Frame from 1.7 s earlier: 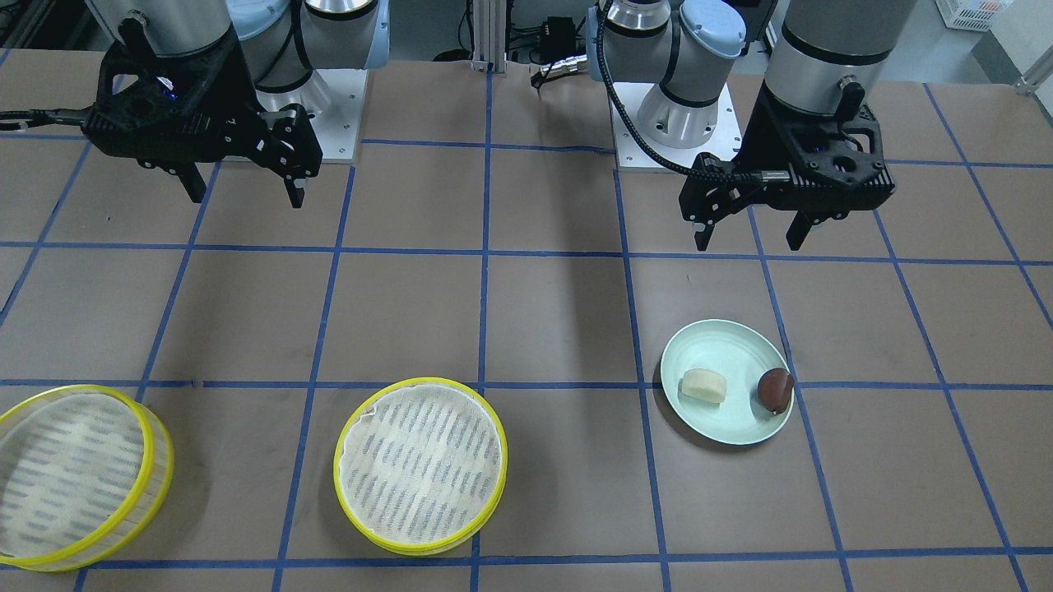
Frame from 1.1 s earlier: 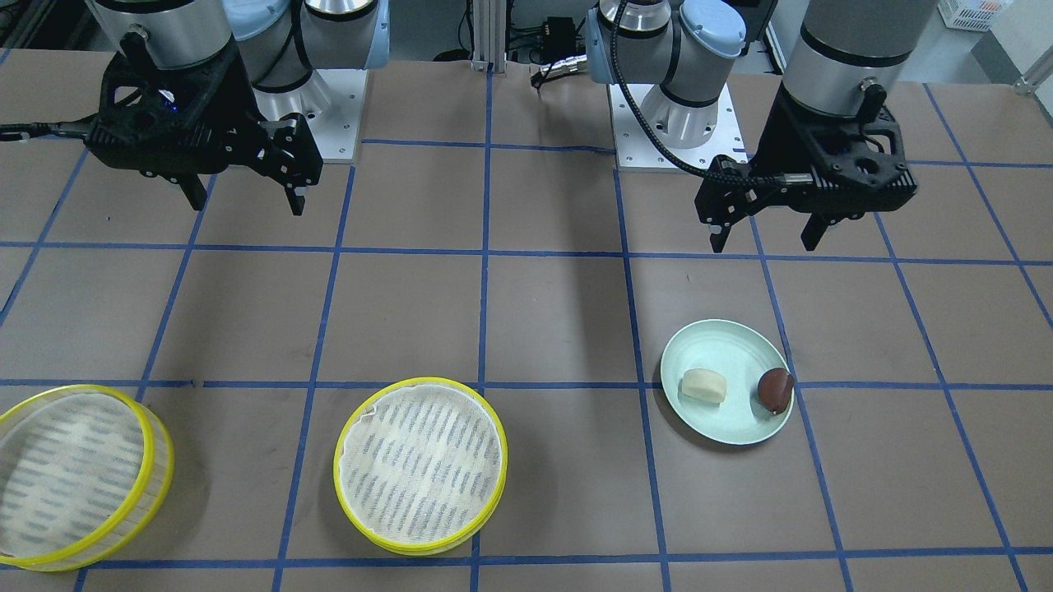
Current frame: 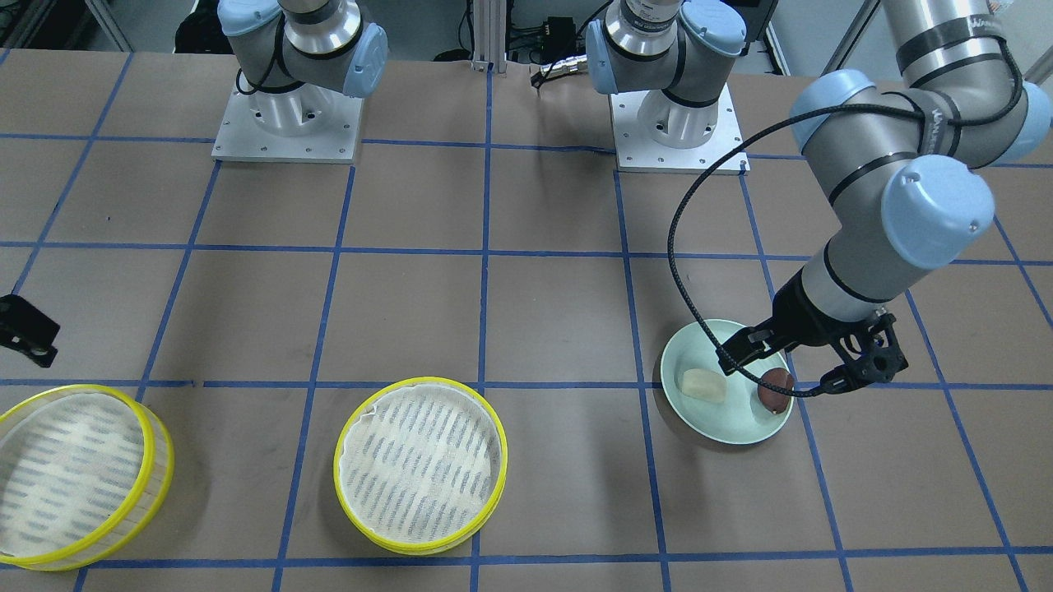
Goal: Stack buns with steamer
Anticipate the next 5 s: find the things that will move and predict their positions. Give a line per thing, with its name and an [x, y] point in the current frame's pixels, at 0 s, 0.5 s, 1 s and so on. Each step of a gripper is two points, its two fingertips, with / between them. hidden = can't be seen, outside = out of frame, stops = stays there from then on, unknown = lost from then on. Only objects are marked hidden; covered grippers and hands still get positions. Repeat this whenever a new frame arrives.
white bun: [703, 386] [706, 390] [709, 394] [712, 398] [633, 417] [557, 432] [501, 434] [465, 437] [466, 440] [467, 442] hidden
yellow-rimmed steamer tray: [71, 477] [71, 477] [71, 477] [71, 477] [70, 476] [67, 474] [62, 468] [91, 457] [190, 436] [273, 426] [332, 433]
robot's left gripper: [774, 355]/[722, 375] [732, 371]/[687, 396] [712, 389]/[687, 403] [715, 412]/[708, 416] [680, 424]/[674, 428] [541, 433]/[537, 435] [464, 436]/[460, 437] [472, 435]/[446, 446] [533, 440]/[477, 462] [708, 425]/[647, 434] [809, 405]/[743, 401]
robot's right gripper: [36, 360]/outside outside outside outside outside outside outside outside [27, 426]/[19, 426] [228, 405]/[220, 405] [329, 404]/[323, 404]

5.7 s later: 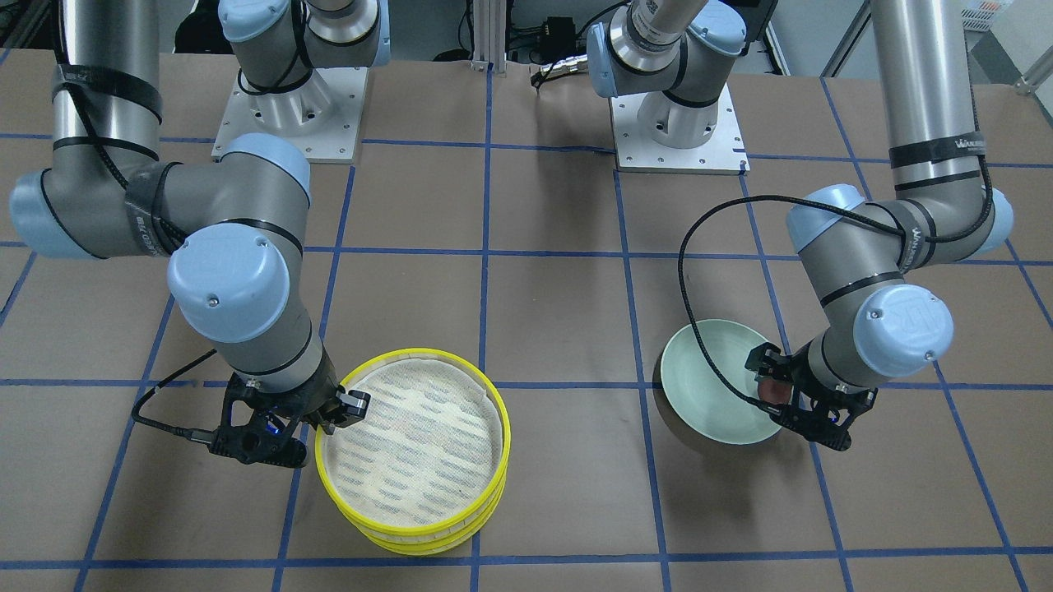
brown bun: [775, 390] [775, 390] [775, 390] hidden hidden hidden [637, 431] [565, 434] [485, 437] [464, 444] [463, 453]
robot's left gripper: [809, 413]/[750, 388] [787, 415]/[735, 390] [774, 407]/[752, 398] [783, 410]/[775, 406] [807, 419]/[801, 417] [776, 425]/[770, 425] [659, 434]/[654, 436] [541, 436]/[536, 438] [481, 447]/[475, 449] [486, 438]/[452, 456] [497, 429]/[446, 455]
robot's right gripper: [327, 428]/[321, 427] [332, 425]/[326, 423] [330, 431]/[324, 430] [332, 434]/[326, 433] [338, 441]/[317, 438] [340, 414]/[267, 402] [319, 267]/[233, 255] [315, 215]/[226, 204] [316, 211]/[224, 205] stops

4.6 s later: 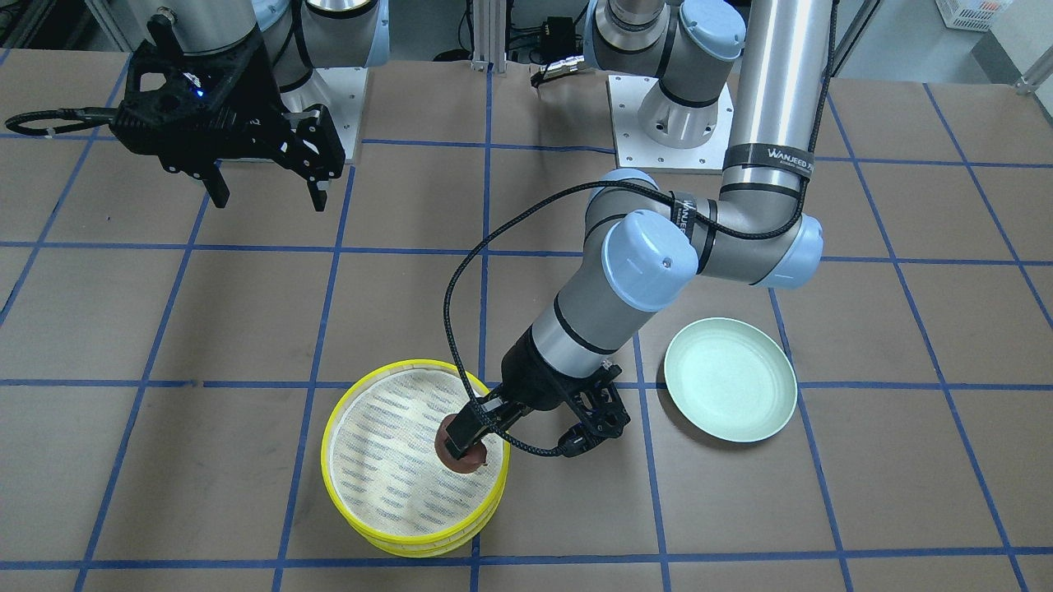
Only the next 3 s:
brown bun: [461, 446] [463, 455] [465, 463] stops
robot's left gripper: [489, 436]/[450, 456] [498, 429]/[447, 455] [585, 436]/[530, 459] [761, 380]/[695, 393] [825, 293]/[750, 301] [823, 245]/[747, 253] [811, 243]/[729, 230]

